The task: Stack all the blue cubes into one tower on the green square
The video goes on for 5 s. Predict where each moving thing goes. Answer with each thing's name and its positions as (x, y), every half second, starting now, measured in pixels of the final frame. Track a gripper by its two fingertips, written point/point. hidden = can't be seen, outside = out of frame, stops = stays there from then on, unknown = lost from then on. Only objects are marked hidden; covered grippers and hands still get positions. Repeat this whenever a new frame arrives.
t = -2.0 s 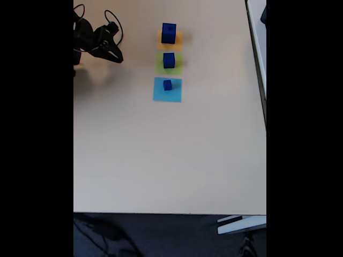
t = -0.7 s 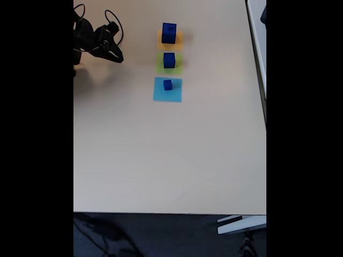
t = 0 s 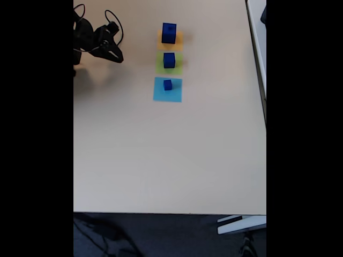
gripper: (120, 64)/(120, 64) (120, 64)/(120, 64) (120, 64)/(120, 64) (120, 64)/(120, 64) (120, 64)/(120, 64) (120, 64)/(120, 64) (125, 61)/(125, 61) (132, 53)/(132, 53) (135, 49)/(135, 49) (136, 49)/(136, 49) (144, 41)/(144, 41)

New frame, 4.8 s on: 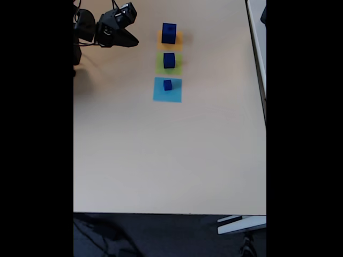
gripper: (139, 45)/(139, 45) (154, 38)/(154, 38) (167, 24)/(167, 24) (172, 20)/(172, 20) (169, 21)/(169, 21) (171, 19)/(171, 19) (171, 20)/(171, 21) (171, 22)/(171, 26) (171, 21)/(171, 27) (172, 20)/(172, 28) (171, 23)/(171, 30)

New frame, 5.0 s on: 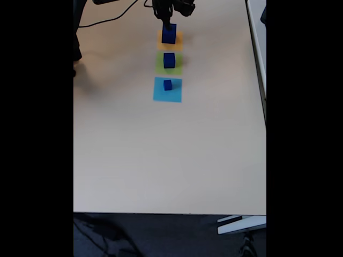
gripper: (171, 23)/(171, 30) (173, 26)/(174, 33) (174, 26)/(175, 33) (173, 26)/(173, 32) (172, 25)/(172, 31) (171, 25)/(172, 31) (170, 28)/(171, 33) (170, 27)/(171, 29) (170, 27)/(170, 29) (175, 29)/(175, 30) (172, 39)/(172, 40)

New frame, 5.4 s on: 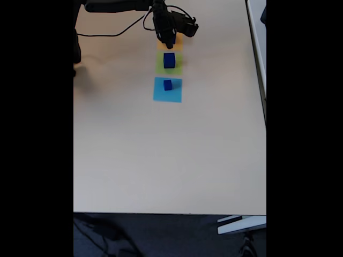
gripper: (171, 46)/(171, 47) (171, 51)/(172, 52) (170, 53)/(170, 54) (169, 55)/(169, 56) (169, 55)/(169, 56) (170, 56)/(170, 57) (169, 56)/(170, 59) (170, 56)/(171, 61) (183, 45)/(185, 52) (179, 58)/(181, 67) (173, 71)/(175, 79)

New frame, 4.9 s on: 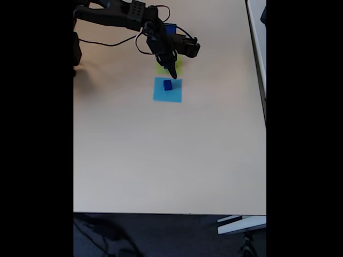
small blue cube: (168, 85) (168, 85) (168, 85) (168, 85) (168, 85) (168, 85) (168, 85) (168, 83) (173, 73) (183, 38) (180, 21)
gripper: (174, 69)/(176, 77) (173, 74)/(175, 82) (170, 78)/(172, 86) (169, 79)/(171, 87) (168, 81)/(169, 89) (168, 81)/(170, 89) (166, 83)/(168, 89) (167, 82)/(168, 86) (172, 75)/(173, 79) (183, 34)/(184, 38) (179, 21)/(180, 25)

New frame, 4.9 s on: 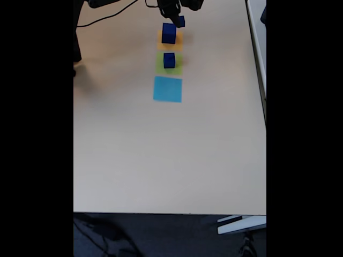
small blue cube: (181, 21) (176, 20) (172, 21) (170, 24) stops
gripper: (180, 22)/(180, 26) (176, 20)/(176, 24) (172, 21)/(173, 24) (171, 23)/(171, 27) (170, 25)/(170, 29) (171, 24)/(171, 28) (171, 23)/(171, 27) (169, 25)/(169, 29) (169, 25)/(169, 30) (170, 26)/(170, 34) (185, 15)/(188, 25)

